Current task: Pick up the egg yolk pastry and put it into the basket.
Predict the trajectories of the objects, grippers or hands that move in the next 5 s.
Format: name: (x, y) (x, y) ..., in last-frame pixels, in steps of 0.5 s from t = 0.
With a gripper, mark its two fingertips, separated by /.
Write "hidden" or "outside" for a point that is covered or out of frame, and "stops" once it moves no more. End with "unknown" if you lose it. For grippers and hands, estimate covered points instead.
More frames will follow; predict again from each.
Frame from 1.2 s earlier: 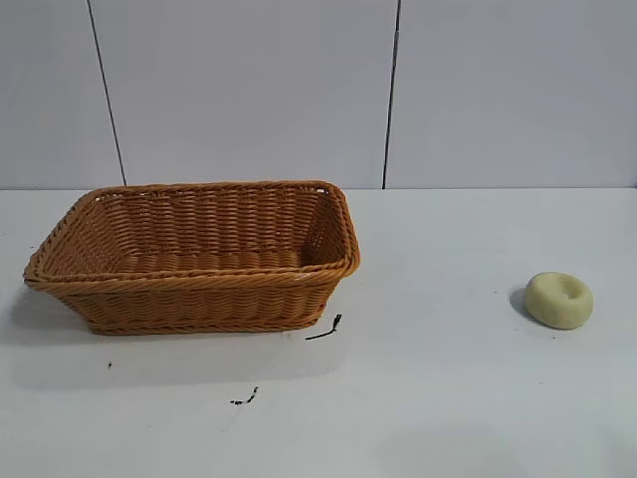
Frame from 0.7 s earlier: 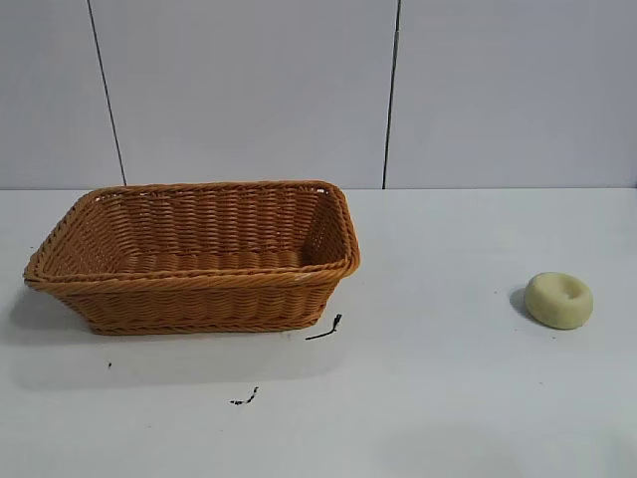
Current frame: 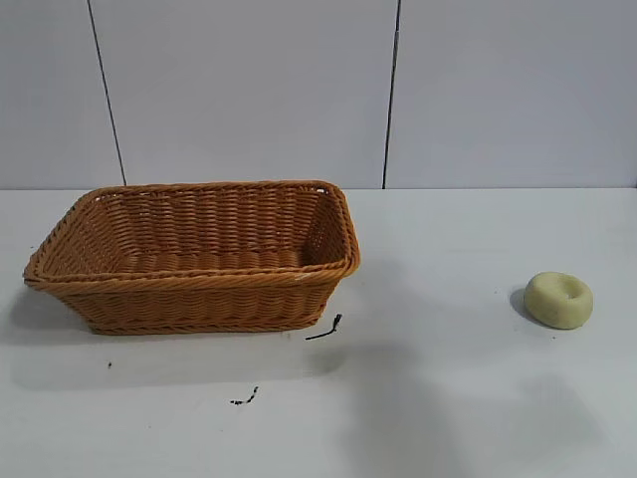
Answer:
pale yellow egg yolk pastry: (558, 300) (558, 300) (558, 300) (558, 300) (558, 300) (559, 299) (568, 250) (552, 153) (431, 117) (280, 137) (236, 215)
robot's right gripper: outside (607, 156)/outside (532, 240)/(590, 237) (507, 267)/(561, 266) (507, 285)/(560, 284) (529, 294)/(549, 294) (536, 262)/(552, 261) (544, 129)/(560, 129) (401, 113)/(416, 112) (224, 111)/(241, 110) (212, 225)/(227, 221)

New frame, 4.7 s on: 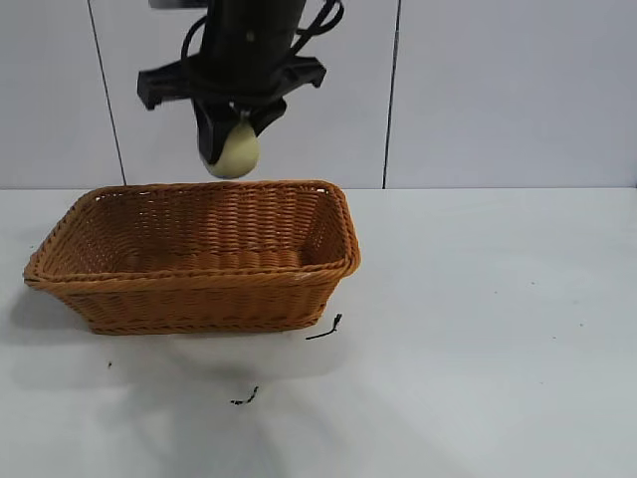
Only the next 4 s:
pale yellow egg yolk pastry: (230, 149) (239, 248) (235, 254) stops
robot's right gripper: (203, 144)/(220, 142) (214, 244)/(230, 240) (195, 190)/(244, 179) (344, 104)/(388, 102) (477, 117)/(523, 116) (531, 92)/(584, 92) outside outside outside

